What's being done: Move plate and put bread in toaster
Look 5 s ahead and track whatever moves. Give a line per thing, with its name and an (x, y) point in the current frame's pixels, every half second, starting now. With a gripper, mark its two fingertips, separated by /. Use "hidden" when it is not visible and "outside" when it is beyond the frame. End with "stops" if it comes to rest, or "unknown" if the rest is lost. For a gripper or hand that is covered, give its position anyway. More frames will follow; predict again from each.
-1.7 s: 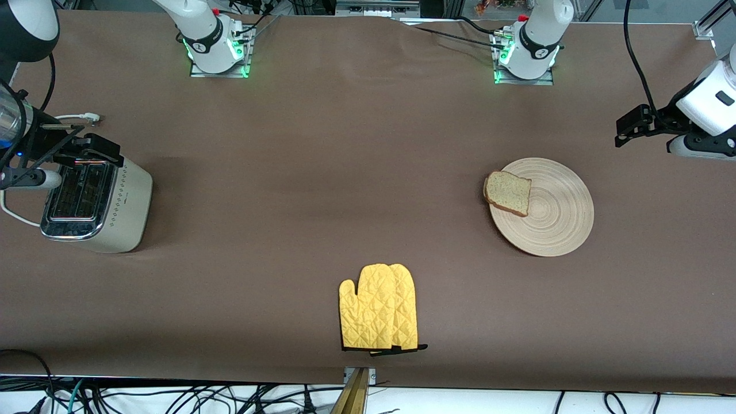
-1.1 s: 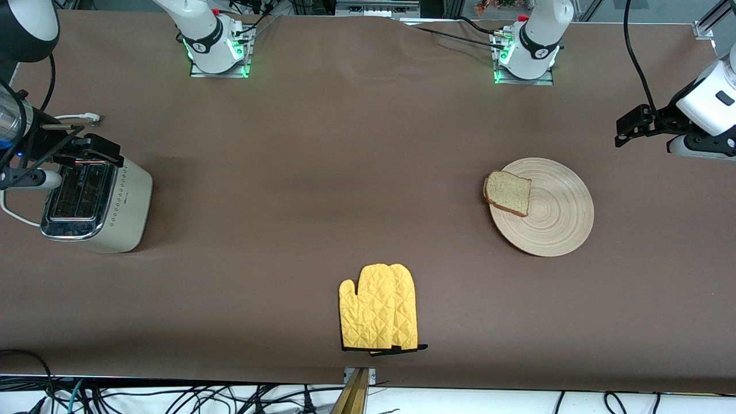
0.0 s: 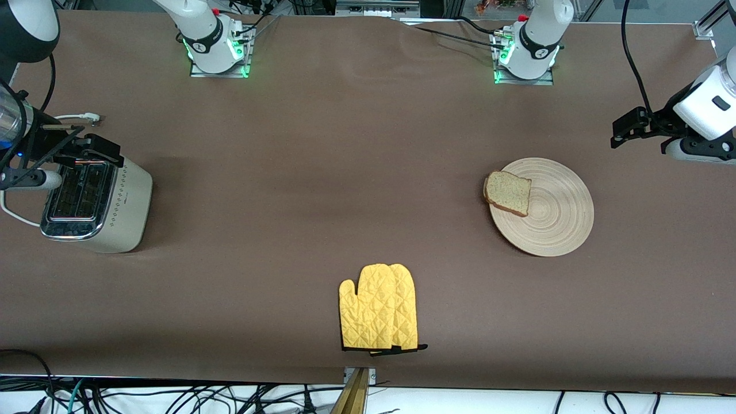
round wooden plate: (542, 207) (542, 207) (542, 207) (542, 207) (542, 207) (542, 207) (542, 207) (538, 204) (499, 206) (421, 220) (385, 220)
slice of bread: (507, 192) (507, 192) (507, 192) (507, 192) (507, 192) (507, 192) (507, 192) (503, 190) (465, 189) (388, 206) (354, 207)
robot's left gripper: (614, 144)/(660, 148) (612, 148)/(658, 152) (622, 152)/(666, 154) (638, 162)/(671, 167) (636, 184)/(648, 195) (605, 197)/(611, 207) (588, 201)/(593, 209) (574, 204)/(575, 205) (540, 207)/(540, 208) (457, 218)/(457, 219) (419, 216)/(420, 217)

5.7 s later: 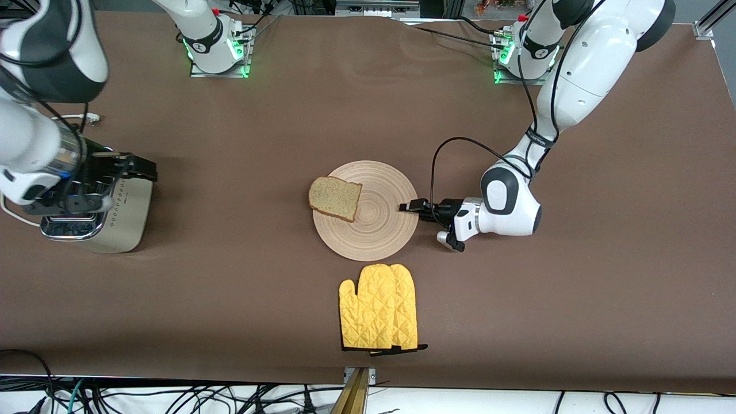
slice of bread: (336, 198) (336, 198) (336, 198) (336, 198) (336, 198) (337, 197) (338, 197) (338, 198) (334, 200) (283, 193) (168, 180)
robot's left gripper: (400, 207)/(405, 211) (427, 206)/(441, 220) (492, 205)/(508, 224) (528, 210)/(561, 223) (591, 181)/(637, 191) (611, 165)/(657, 172) (609, 156)/(656, 163) (612, 159)/(659, 165) (606, 163)/(651, 170) (605, 168)/(651, 175) (603, 174)/(649, 182)
robot's right gripper: (111, 179)/(152, 177) (191, 187)/(228, 187) (263, 198)/(295, 201) (291, 200)/(320, 205) (294, 193)/(321, 197) (302, 192)/(321, 195) (308, 192)/(321, 194) (315, 194)/(318, 194) (317, 194)/(319, 194) (259, 189)/(262, 189) (141, 176)/(145, 176)

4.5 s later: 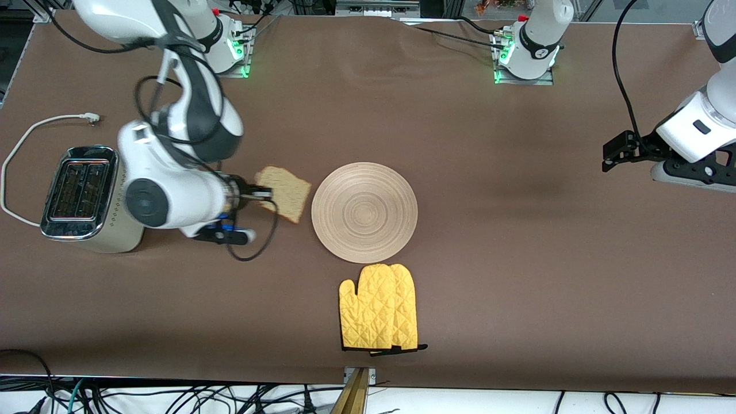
slice of bread: (283, 193) (168, 180) (123, 182) (79, 185) (46, 187) hidden hidden hidden hidden hidden hidden
robot's right gripper: (258, 189)/(261, 189) (141, 176)/(144, 176) (33, 161)/(38, 161) (4, 174)/(8, 174) (11, 184)/(15, 184) (35, 197)/(39, 197) (44, 205)/(71, 204) (48, 207)/(90, 204) (93, 205)/(134, 197) (94, 203)/(138, 196) (83, 173)/(129, 168)

